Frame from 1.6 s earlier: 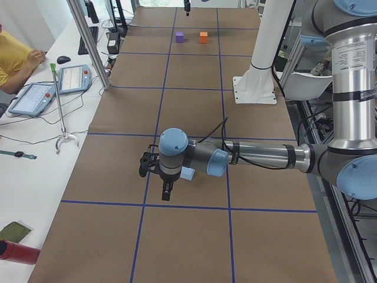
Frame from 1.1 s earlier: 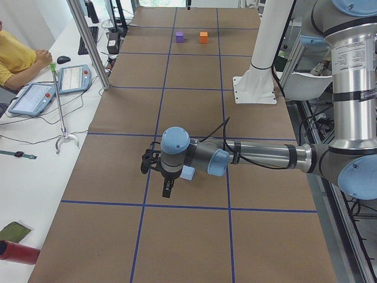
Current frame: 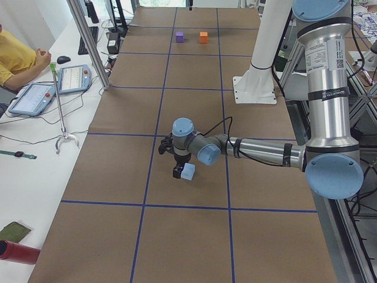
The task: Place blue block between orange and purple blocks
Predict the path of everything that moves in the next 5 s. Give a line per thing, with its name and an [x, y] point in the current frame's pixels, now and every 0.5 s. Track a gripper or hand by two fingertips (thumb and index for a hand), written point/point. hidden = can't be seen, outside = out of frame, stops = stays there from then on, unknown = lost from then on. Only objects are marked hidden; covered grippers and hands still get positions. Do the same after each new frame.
light blue block: [188, 172] [187, 168] [186, 164] [188, 140] [192, 101] [193, 80] [193, 75] [193, 74] hidden hidden hidden
robot's left gripper: [179, 177]/[186, 163] [186, 176]/[193, 162] [184, 176]/[191, 163] [182, 139]/[184, 131] [193, 99]/[193, 92] [193, 80]/[193, 74] [193, 76]/[193, 70] [194, 76]/[193, 68] [191, 75]/[190, 64] [193, 88]/[192, 76] [191, 103]/[191, 90]
robot's right gripper: [191, 9]/[190, 4] [191, 10]/[190, 5] [191, 10]/[190, 6] [191, 11]/[190, 6] [191, 12]/[190, 8] [191, 13]/[189, 8] [191, 13]/[189, 8] [191, 13]/[189, 9] [190, 14]/[188, 9] [189, 16]/[186, 11] [189, 24]/[186, 20]

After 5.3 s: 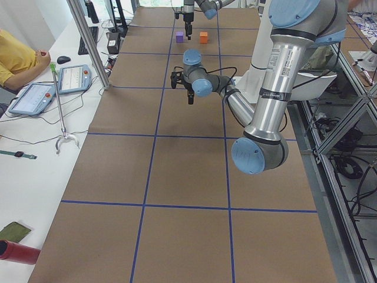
light blue block: hidden hidden hidden hidden hidden hidden hidden [192, 29] [192, 32] [191, 37] [191, 38]
robot's right gripper: [190, 39]/[188, 36] [194, 63]/[193, 58] [195, 71]/[195, 64] [194, 73]/[194, 66] [195, 76]/[195, 69] [191, 62]/[192, 58] [189, 40]/[189, 36] [193, 31]/[193, 28] [192, 34]/[193, 30] [192, 37]/[193, 34] [192, 39]/[193, 35]

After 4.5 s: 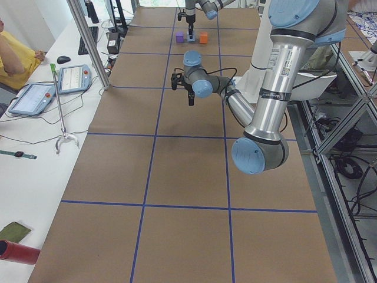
robot's left gripper: [191, 105]/[191, 92] [191, 105]/[191, 92] [191, 105]/[191, 92] [191, 105]/[191, 91] [191, 104]/[191, 91] [189, 109]/[188, 95] [186, 135]/[189, 120] [181, 169]/[188, 152] [180, 182]/[187, 163] stops
robot's right gripper: [192, 38]/[193, 34] [192, 39]/[193, 35] [192, 39]/[192, 35] [192, 39]/[192, 35] [192, 38]/[192, 33] [193, 29]/[193, 24] [191, 17]/[192, 14] [192, 12]/[192, 8] stops

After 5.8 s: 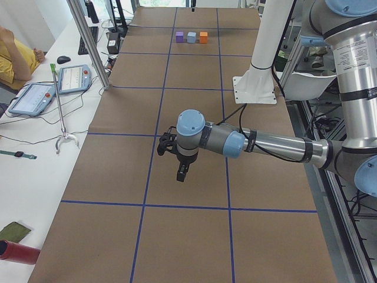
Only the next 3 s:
human hand on the left: [2, 30]/[1, 27] [2, 31]/[2, 27] [3, 32]/[4, 27] [5, 34]/[7, 30] [15, 39]/[18, 37] [24, 45]/[29, 44] [31, 48]/[37, 50]

